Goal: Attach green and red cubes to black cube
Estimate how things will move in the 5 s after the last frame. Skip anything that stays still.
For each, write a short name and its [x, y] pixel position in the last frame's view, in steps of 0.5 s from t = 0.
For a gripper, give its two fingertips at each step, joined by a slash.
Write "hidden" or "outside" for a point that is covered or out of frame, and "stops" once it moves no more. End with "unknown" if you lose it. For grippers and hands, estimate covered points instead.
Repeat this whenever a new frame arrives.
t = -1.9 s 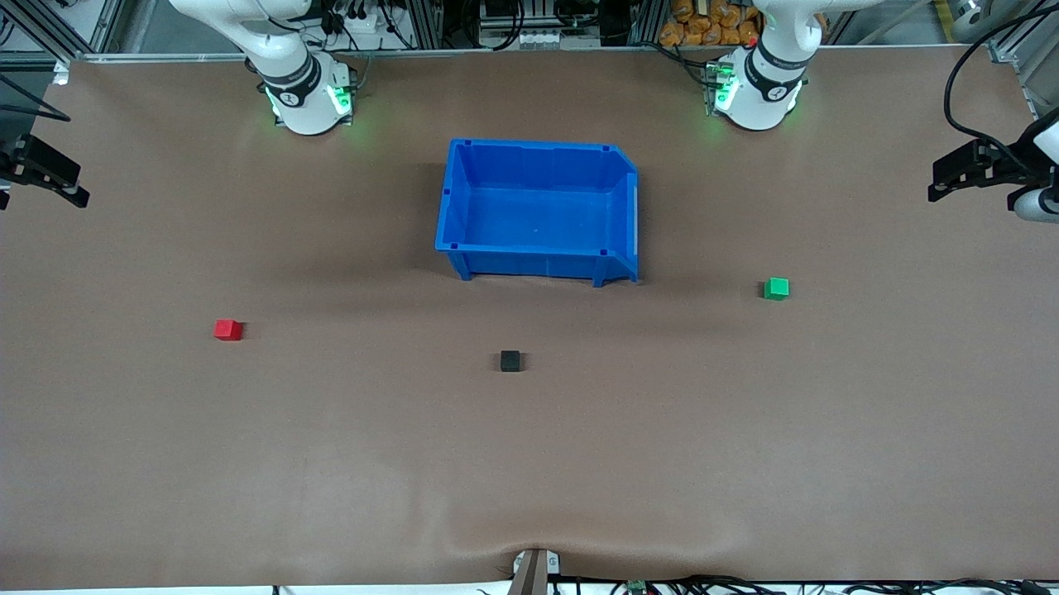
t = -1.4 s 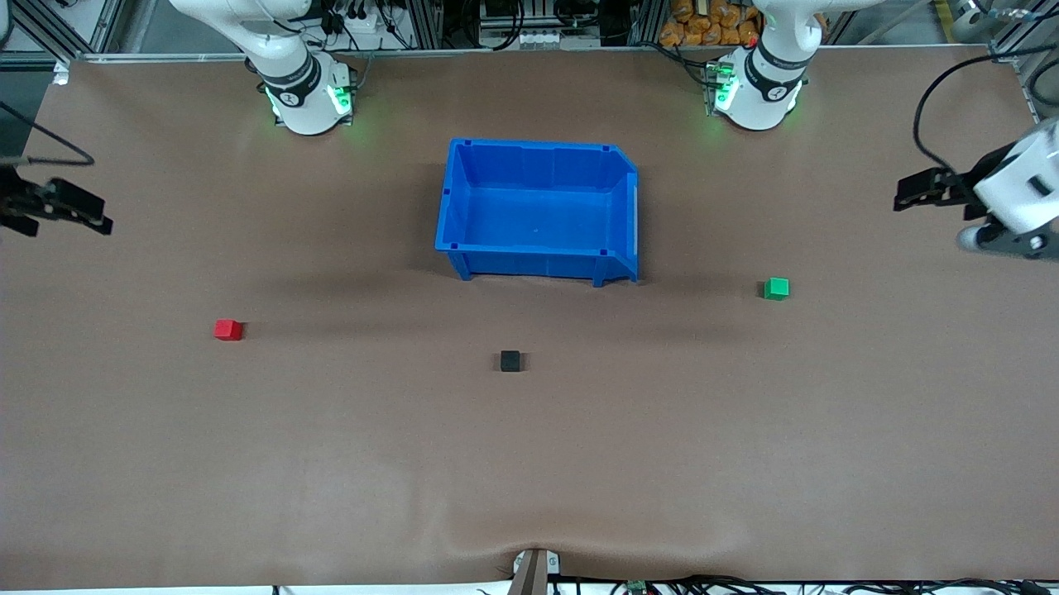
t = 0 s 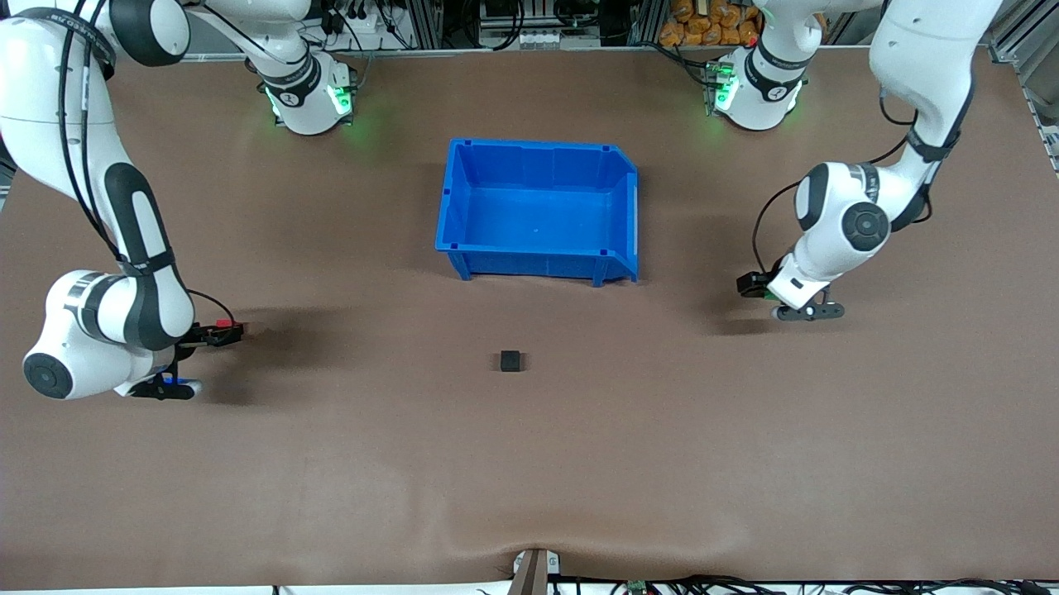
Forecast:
red cube: [228, 331] [229, 331] [271, 352] [379, 366] [446, 371] [466, 364] [486, 358] stops
green cube: hidden hidden hidden hidden [729, 313] [666, 336] [604, 359] [570, 363] [549, 357] [535, 356] [531, 358]
robot's left gripper: [747, 295]/[787, 293] [748, 297]/[788, 296] [757, 300]/[785, 299] [765, 306]/[782, 303] [748, 339]/[762, 327] [652, 364]/[658, 346] [604, 376]/[604, 357] [576, 375]/[575, 357] [556, 366]/[555, 348] [541, 368]/[540, 350] [537, 368]/[536, 351]
robot's right gripper: [198, 326]/[238, 327] [225, 327]/[243, 327] [271, 347]/[285, 354] [399, 353]/[405, 371] [459, 366]/[459, 385] [485, 358]/[484, 377] [495, 349]/[495, 367] [489, 347]/[490, 379] [423, 374]/[429, 418] [321, 382]/[335, 429] [198, 351]/[240, 383]

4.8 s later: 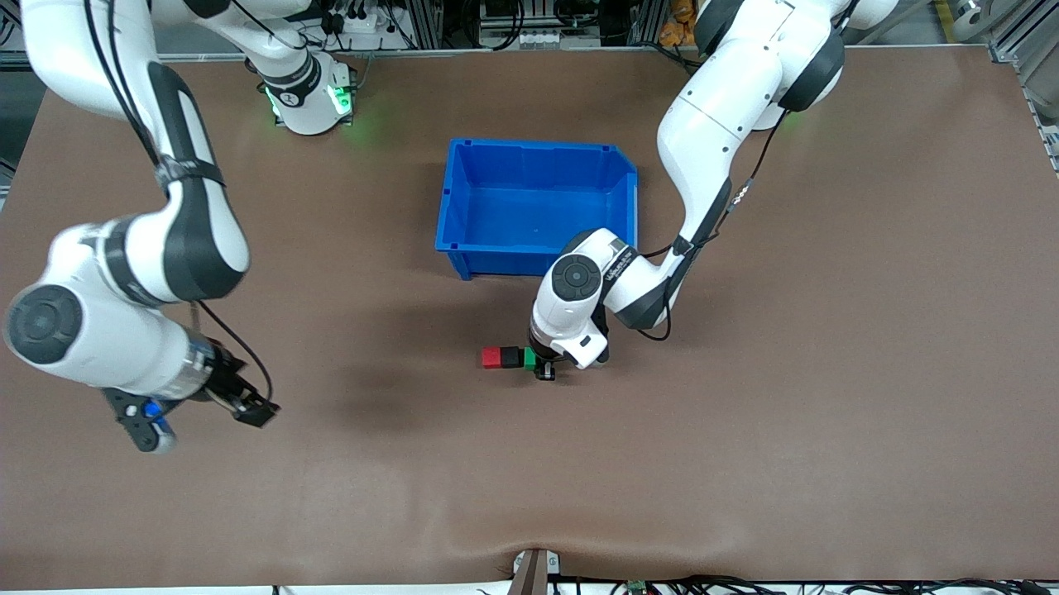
robot's left gripper: [539, 369]/[538, 351] [535, 369]/[534, 350] [540, 395]/[544, 353] [602, 399]/[622, 354] [729, 366]/[760, 326] [798, 319]/[844, 292] [854, 281]/[916, 271] [906, 220]/[976, 223] [885, 216]/[956, 218] [893, 215]/[964, 216] [901, 208]/[972, 211]
robot's right gripper: [245, 370]/[275, 410] [133, 332]/[188, 348] [40, 255]/[112, 243] [26, 221]/[98, 208] [19, 209]/[93, 195] [12, 202]/[87, 188] stops

